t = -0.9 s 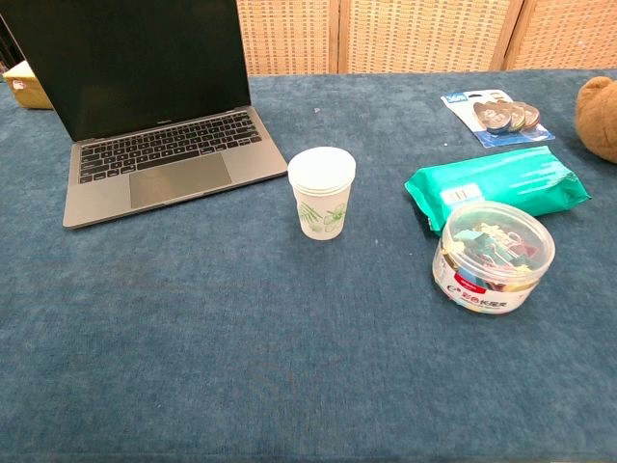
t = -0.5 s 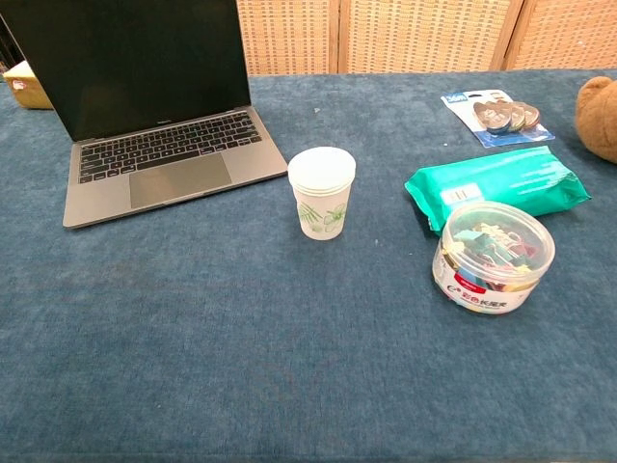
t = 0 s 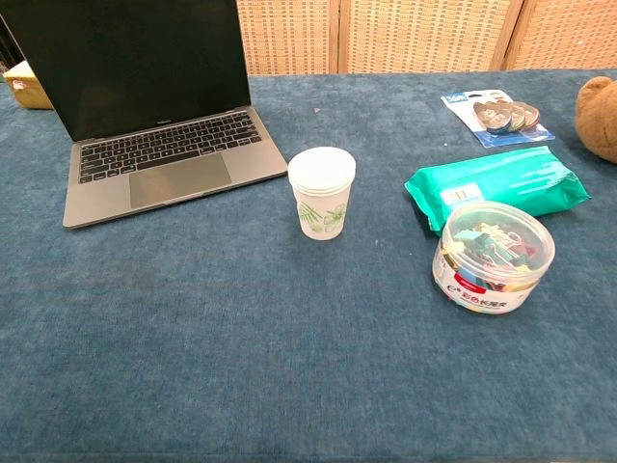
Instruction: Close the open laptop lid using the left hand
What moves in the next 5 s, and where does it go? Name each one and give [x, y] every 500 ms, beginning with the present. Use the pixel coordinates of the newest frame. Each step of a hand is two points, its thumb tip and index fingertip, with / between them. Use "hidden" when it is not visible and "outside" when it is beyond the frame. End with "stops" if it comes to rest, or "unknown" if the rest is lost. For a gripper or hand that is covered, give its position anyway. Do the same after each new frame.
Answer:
left robot hand: outside outside outside outside [89, 40]/[108, 0] [75, 28]/[94, 0] [62, 37]/[84, 0] [57, 45]/[79, 0] [47, 56]/[74, 0] [65, 69]/[92, 14] [86, 77]/[115, 23]

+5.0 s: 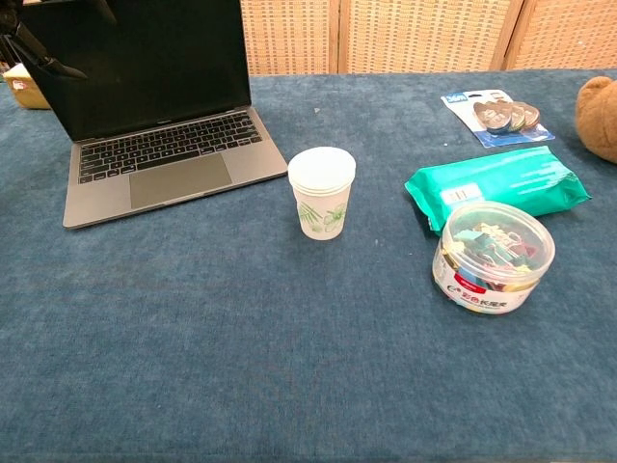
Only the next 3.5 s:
gray laptop: [148, 101] [161, 106] [172, 113] [182, 133] [187, 148] [189, 153] stops
left robot hand: [86, 77]/[115, 23] [112, 94]/[141, 38] [136, 115]/[167, 59] [147, 150]/[182, 95] [142, 190]/[179, 135] [129, 234]/[168, 180] [117, 225]/[157, 169] [101, 115]/[142, 51]

